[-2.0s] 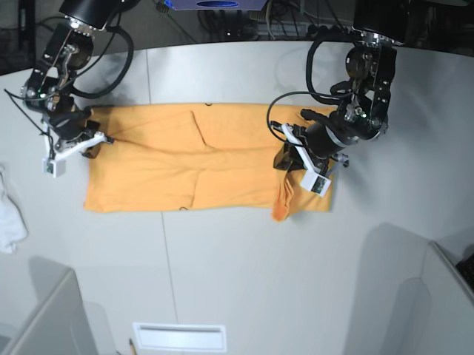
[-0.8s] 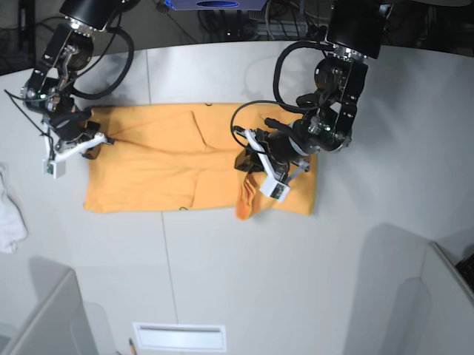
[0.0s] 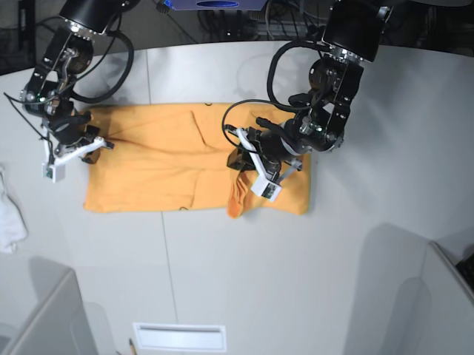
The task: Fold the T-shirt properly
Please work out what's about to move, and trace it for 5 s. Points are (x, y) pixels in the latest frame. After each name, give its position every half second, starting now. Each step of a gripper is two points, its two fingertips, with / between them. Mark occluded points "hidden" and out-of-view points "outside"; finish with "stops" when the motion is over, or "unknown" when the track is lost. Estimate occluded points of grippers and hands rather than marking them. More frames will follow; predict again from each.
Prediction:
robot's left gripper: (230, 165)/(228, 164) (230, 163)/(228, 162) (234, 165)/(223, 160) (204, 153)/(184, 141) (281, 195)/(280, 195) (292, 174)/(292, 174) (299, 201)/(298, 201) (299, 198)/(299, 198) (358, 182)/(358, 182) (370, 146)/(369, 146) (370, 151)/(370, 151)
robot's right gripper: (91, 165)/(91, 165) (91, 165)/(91, 165) (91, 165)/(91, 165) (91, 165)/(91, 165) (91, 165)/(91, 165) (94, 169)/(94, 169) (96, 167)/(96, 167) (97, 166)/(97, 166) (95, 192)/(81, 179) (96, 175)/(83, 163) (122, 170)/(109, 160)

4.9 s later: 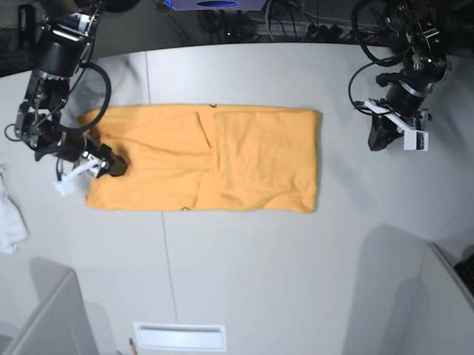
orange T-shirt: (203, 158) (206, 157) (201, 155) (207, 158) (219, 161) (227, 163) (232, 163) (237, 162) stops
robot's left gripper: (370, 148)/(370, 148) (366, 156)/(366, 156) (318, 158)/(318, 157) (297, 155)/(297, 155) (284, 146)/(283, 145) (270, 147)/(269, 147) (271, 144)/(271, 144) (272, 144)/(272, 144) (298, 146)/(297, 146) (363, 138)/(363, 138) (392, 135)/(392, 135)
robot's right gripper: (121, 171)/(108, 160) (116, 161)/(111, 157) (107, 167)/(105, 166) (120, 184)/(118, 184) (177, 193)/(175, 194) (199, 193)/(196, 193) (250, 190)/(247, 192) (272, 167)/(270, 168) (266, 172)/(263, 172) (292, 174)/(272, 180) (200, 204)/(200, 204)

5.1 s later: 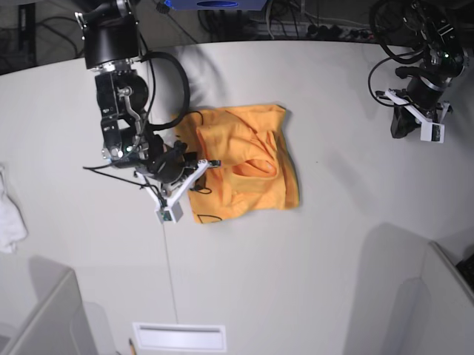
robot's left gripper: (392, 136)/(392, 136) (392, 132)/(391, 132) (392, 132)/(391, 132) (392, 132)/(392, 132) (392, 133)/(392, 133) (392, 134)/(392, 134) (405, 135)/(405, 135) (404, 137)/(404, 137) (397, 151)/(397, 151) (342, 160)/(309, 150) (305, 158)/(282, 158)
robot's right gripper: (200, 192)/(200, 192) (224, 171)/(224, 171) (283, 186)/(283, 186) (276, 213)/(276, 213) (231, 164)/(231, 165) (284, 111)/(284, 111) (266, 149)/(266, 149) (301, 124)/(301, 124) (272, 158)/(272, 158) (212, 178)/(212, 178) (184, 179)/(183, 179)

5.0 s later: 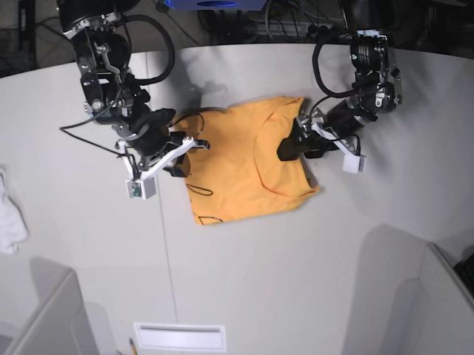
orange T-shirt: (242, 160) (242, 160) (231, 139) (234, 127) (236, 129) (230, 137) (224, 144) (225, 144) (224, 148) stops
robot's left gripper: (305, 158)/(282, 158) (280, 157)/(277, 157) (261, 153)/(259, 151) (252, 153)/(252, 148) (239, 170)/(240, 165) (228, 170)/(228, 166) (227, 189)/(229, 170) (227, 265)/(218, 227) (293, 151)/(293, 151) (293, 39)/(293, 39) outside
robot's right gripper: (184, 179)/(183, 179) (135, 179)/(135, 179) (106, 166)/(106, 166) (93, 136)/(93, 136) (92, 124)/(92, 124) (93, 122)/(93, 122) (94, 122)/(94, 122) (91, 125)/(91, 125) (77, 110)/(77, 110) (84, 42)/(83, 42) outside

